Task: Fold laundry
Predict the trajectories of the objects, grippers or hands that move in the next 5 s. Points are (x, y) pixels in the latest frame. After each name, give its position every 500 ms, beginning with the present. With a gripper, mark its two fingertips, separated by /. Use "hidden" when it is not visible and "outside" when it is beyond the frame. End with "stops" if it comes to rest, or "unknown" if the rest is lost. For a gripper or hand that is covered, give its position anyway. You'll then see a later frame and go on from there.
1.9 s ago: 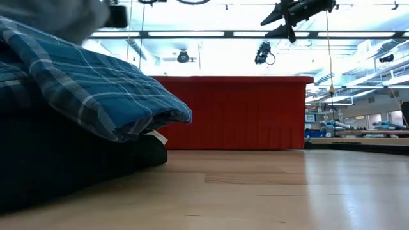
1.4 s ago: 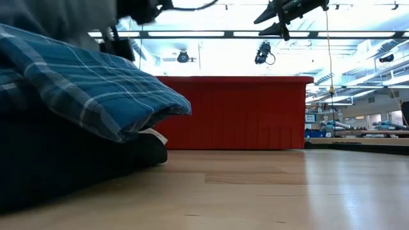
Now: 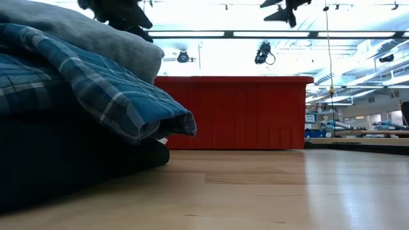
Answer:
light grey folded garment: (72, 43) (72, 43) (72, 43) (72, 43) (72, 43) (71, 45) (71, 47) (72, 48) (69, 53) (70, 50) (66, 49)
blue plaid folded garment: (88, 87) (88, 87) (88, 87) (88, 87) (88, 87) (88, 88) (88, 91) (88, 93) (87, 96) (86, 95) (83, 98)
robot's left gripper: (151, 41)/(149, 27) outside outside outside outside outside (125, 36)/(112, 18) outside (137, 35)/(128, 12) outside (118, 72)/(101, 53)
robot's right gripper: (258, 6)/(262, 18) outside outside outside outside outside outside outside outside stops

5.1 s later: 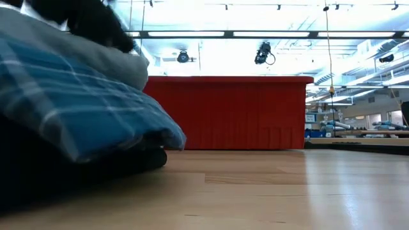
robot's left gripper: (125, 35)/(108, 10) outside outside (206, 3)/outside (200, 22)/(203, 13) (195, 57)/(199, 49) (190, 79)/(194, 73) (186, 93)/(190, 89) (172, 104)/(176, 100) (189, 94)/(193, 88) (195, 110)/(199, 104)
robot's right gripper: outside outside outside outside (225, 4)/(228, 16) (221, 45)/(226, 54) (221, 84)/(230, 92) (220, 111)/(235, 120) (228, 117)/(244, 126) (223, 110)/(238, 122) (217, 93)/(229, 103)

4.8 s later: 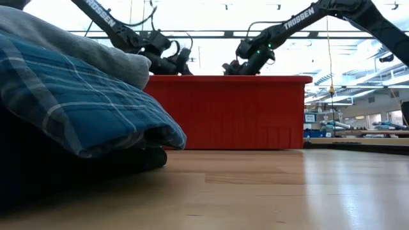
light grey folded garment: (65, 50) (63, 50) (63, 50) (63, 50) (65, 52) (66, 54) (61, 57) (66, 59) (68, 58) stops
robot's left gripper: (196, 91)/(200, 85) (191, 116)/(196, 109) (193, 101)/(200, 90) (171, 120)/(181, 114) (168, 123)/(182, 116) (171, 123)/(182, 120) (168, 130)/(179, 126) (172, 130)/(182, 125) (176, 120)/(184, 116) (189, 105)/(196, 99) (185, 110)/(192, 106)
robot's right gripper: (218, 92)/(232, 102) (220, 102)/(233, 113) (225, 108)/(239, 119) (222, 106)/(235, 118) (220, 105)/(233, 117) (218, 103)/(231, 116) (217, 103)/(230, 116) (216, 101)/(228, 115) (212, 78)/(223, 89) (221, 108)/(235, 118) (225, 115)/(240, 127)

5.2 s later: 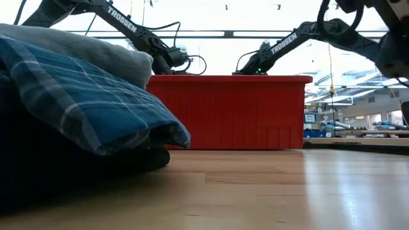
dark grey folded garment: hidden hidden hidden hidden hidden (180, 52) (173, 13) hidden hidden hidden hidden
robot's left gripper: (182, 111)/(190, 108) (175, 114)/(183, 110) (176, 113)/(184, 108) (183, 63)/(188, 58) (171, 53)/(175, 49) (167, 49)/(170, 44) (164, 39)/(167, 34) outside outside outside outside
robot's right gripper: (221, 119)/(238, 131) (213, 124)/(229, 137) (200, 123)/(210, 131) (205, 116)/(206, 118) (204, 70)/(205, 72) (201, 34)/(202, 36) outside outside outside outside outside

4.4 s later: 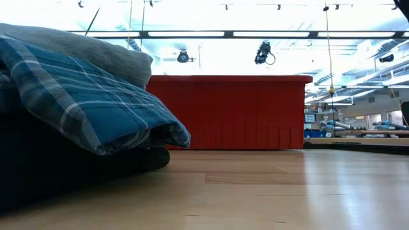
light grey folded garment: (68, 56) (70, 59) (71, 62) (72, 65) (75, 69) (77, 72) (77, 72) (77, 72) hidden hidden hidden
blue plaid folded garment: (86, 98) (86, 97) (87, 96) (87, 97) (89, 100) (91, 103) (91, 103) (91, 103) (93, 120) (94, 137) (94, 139)
black folded garment: (68, 157) (69, 157) (69, 157) (69, 157) (70, 158) (71, 159) (71, 159) (71, 159) (69, 163) (67, 166) (66, 167)
dark grey folded garment: hidden hidden hidden (87, 26) (90, 33) (93, 40) (93, 40) (93, 40) (91, 59) (89, 77) (88, 78)
robot's left gripper: outside outside outside outside outside outside outside outside outside (78, 25)/outside outside
robot's right gripper: outside outside outside (114, 27)/(116, 35) (127, 29)/(142, 65) outside/(165, 40) outside/(201, 4) outside outside outside outside

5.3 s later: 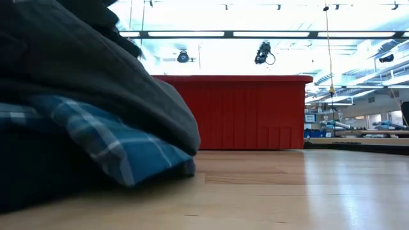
blue plaid folded garment: (95, 135) (91, 128) (88, 121) (88, 121) (88, 121) (88, 121) (84, 124) (74, 129) (64, 137) (59, 142) (56, 139)
black folded garment: (66, 166) (64, 164) (63, 162) (63, 162) (63, 162) (63, 162) (61, 162) (56, 162) (51, 166) (47, 169) (46, 167)
dark grey folded garment: (88, 75) (83, 68) (79, 63) (79, 63) (79, 63) (79, 63) (76, 66) (69, 72) (64, 80) (61, 86) (60, 85)
robot's left gripper: (128, 70)/(105, 45) (133, 35)/(127, 8) outside outside outside outside outside outside outside outside outside
robot's right gripper: outside outside outside outside outside outside/(189, 1) (132, 43)/(161, 72) (101, 84)/(138, 114) (97, 80)/(134, 111) (96, 77)/(132, 108) (97, 76)/(129, 107)

